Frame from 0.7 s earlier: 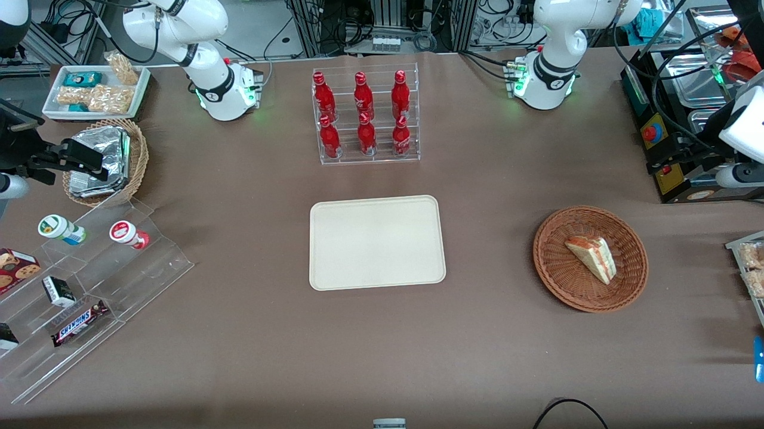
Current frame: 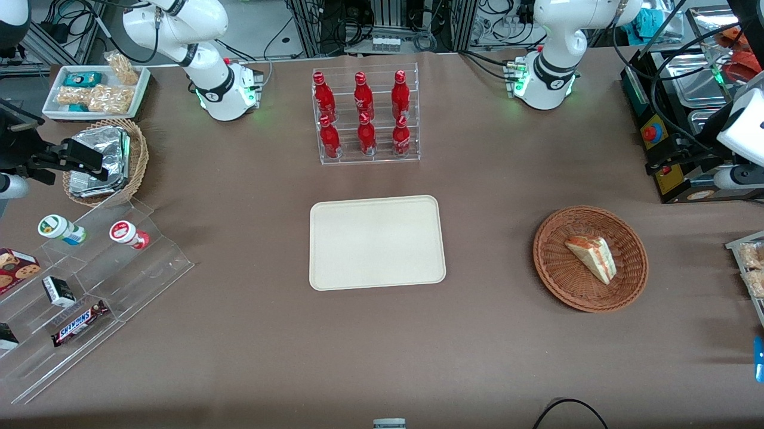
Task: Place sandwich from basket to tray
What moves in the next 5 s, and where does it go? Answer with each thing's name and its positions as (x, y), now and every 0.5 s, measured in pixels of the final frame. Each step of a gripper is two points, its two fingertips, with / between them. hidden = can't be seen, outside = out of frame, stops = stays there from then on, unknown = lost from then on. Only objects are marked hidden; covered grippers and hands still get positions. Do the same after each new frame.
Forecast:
triangular sandwich: (593, 257) (593, 257) (593, 257) (593, 257) (593, 257) (593, 257) (584, 253) (543, 245) (453, 251) (395, 248) (378, 245)
gripper: (650, 170)/(700, 167) (641, 180)/(689, 177) (607, 217)/(647, 215) (590, 243)/(624, 239) (593, 257)/(618, 237) (585, 259)/(600, 239) (590, 246)/(596, 239) (544, 234)/(550, 232) (451, 233)/(457, 233) (387, 232)/(392, 231) (375, 230)/(380, 229)

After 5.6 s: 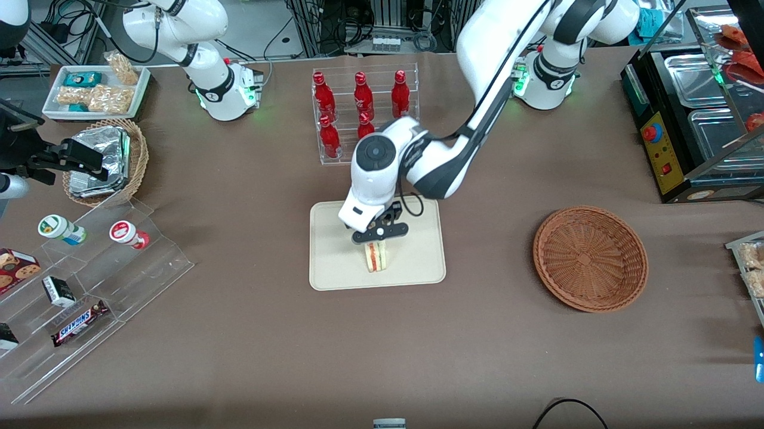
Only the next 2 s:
gripper: (360, 230)/(383, 225) (407, 219)/(443, 210) (480, 226)/(518, 220) (548, 196)/(590, 195) (603, 176)/(648, 180)

